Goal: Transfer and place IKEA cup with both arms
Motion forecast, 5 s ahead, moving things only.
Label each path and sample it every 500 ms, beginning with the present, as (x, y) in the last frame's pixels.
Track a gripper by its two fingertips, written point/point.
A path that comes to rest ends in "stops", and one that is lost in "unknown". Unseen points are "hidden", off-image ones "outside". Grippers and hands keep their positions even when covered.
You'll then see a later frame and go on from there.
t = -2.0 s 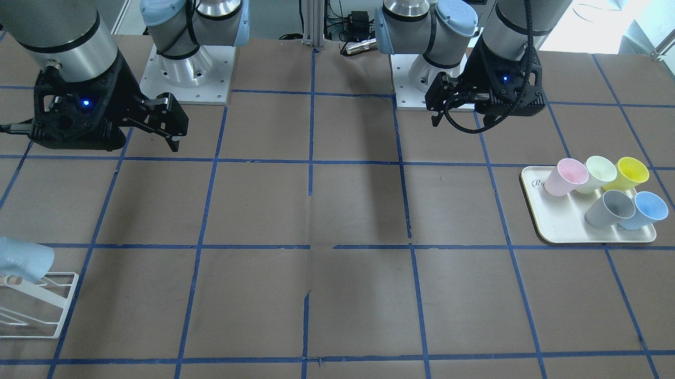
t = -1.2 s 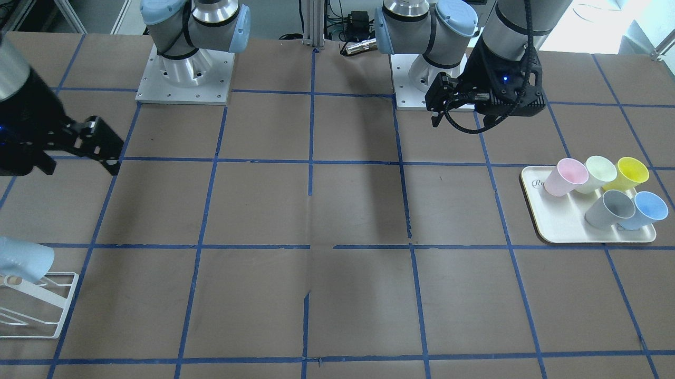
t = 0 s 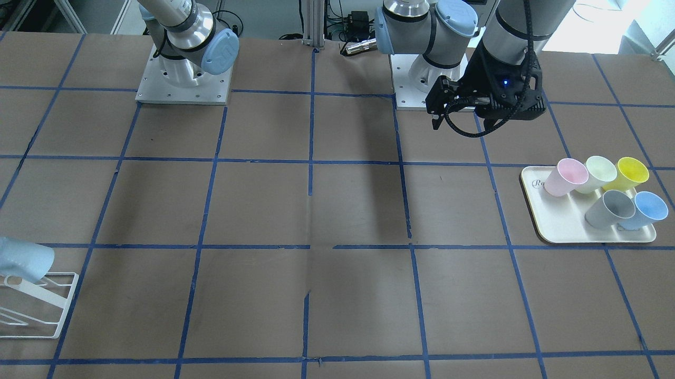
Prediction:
light blue cup: (23, 258) (23, 258) (23, 258) (23, 258) (23, 258) (22, 258) (20, 259) (18, 259) (14, 256) (9, 244) (2, 224)
robot's left gripper: (483, 128)/(437, 127) (485, 128)/(438, 127) (499, 133)/(454, 134) (478, 136)/(436, 136) (468, 137)/(428, 137) (445, 137)/(408, 133) (415, 137)/(382, 128) (396, 134)/(367, 120) (386, 130)/(359, 114) (378, 126)/(354, 107) (356, 120)/(342, 96)
robot's right gripper: outside (3, 239)/outside (12, 250)/outside (10, 244)/outside (15, 247)/outside (17, 251)/outside (16, 257)/outside (15, 258)/outside (9, 255)/outside outside outside

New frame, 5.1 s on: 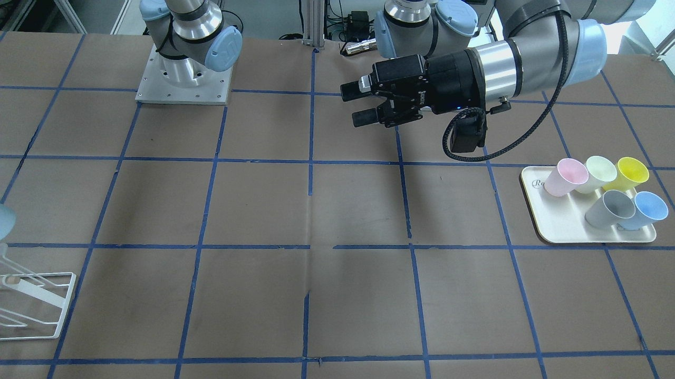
light blue cup: (1, 220) (54, 193) (152, 176) (243, 159) (273, 141) (303, 124) (328, 109) (330, 105) (331, 102) (332, 104) (333, 107)
robot's left gripper: (351, 119)/(341, 95) (339, 120)/(341, 92) (336, 114)/(343, 82) (337, 112)/(346, 80) (348, 118)/(361, 80) (370, 137)/(388, 101) (353, 125)/(367, 90) (345, 111)/(361, 74) (326, 100)/(336, 68) (321, 94)/(327, 71) (325, 92)/(330, 75)
robot's right gripper: outside (51, 169)/(18, 174) (184, 141)/(160, 165) (238, 128)/(227, 164) (297, 106)/(285, 144) (307, 89)/(296, 128) (320, 81)/(309, 119) (322, 78)/(311, 116) (323, 73)/(311, 112) (319, 64)/(303, 118) (313, 72)/(296, 125)

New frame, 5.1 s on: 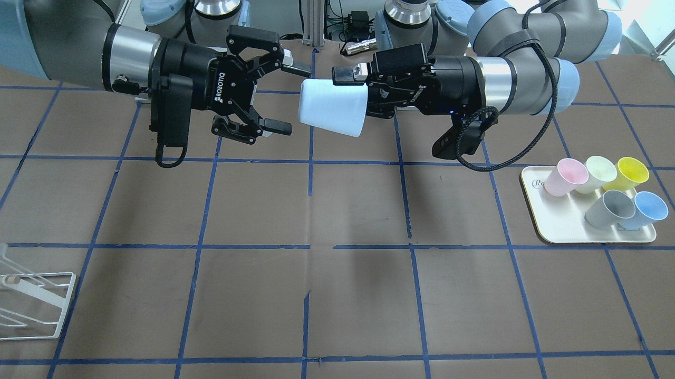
light blue cup: (333, 107) (366, 118) (402, 132) (447, 156) (492, 181) (528, 190) (562, 198) (597, 205) (589, 205) (580, 205) (574, 204)
robot's left gripper: (327, 94)/(332, 76) (351, 101)/(355, 94) (398, 133)/(399, 132) (432, 186)/(431, 186) (474, 187)/(474, 187) (533, 169)/(532, 169) (572, 178)/(571, 178) (579, 198)/(578, 198) (572, 204)/(571, 204) (567, 206)/(564, 206) (575, 204)/(556, 202)
robot's right gripper: (308, 75)/(291, 127) (262, 102)/(235, 144) (162, 125)/(112, 139) (154, 163)/(98, 152) (183, 161)/(130, 151) (186, 161)/(131, 155) (186, 162)/(130, 159) stops

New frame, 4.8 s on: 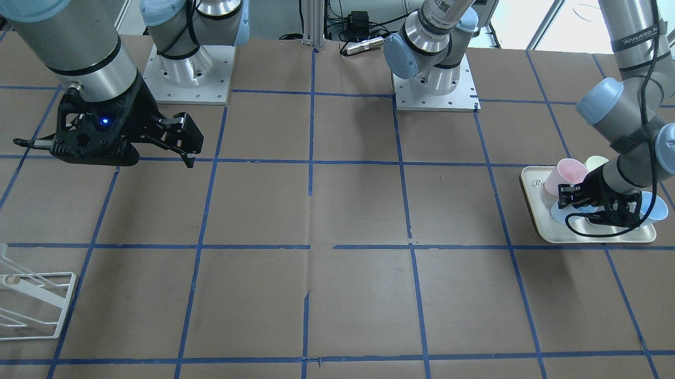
robot's left gripper: (569, 206)/(560, 205) (592, 196)/(557, 192) (601, 176)/(557, 172) (544, 147)/(494, 146) (489, 133)/(439, 130) (490, 128)/(441, 123) (490, 124)/(441, 118) stops

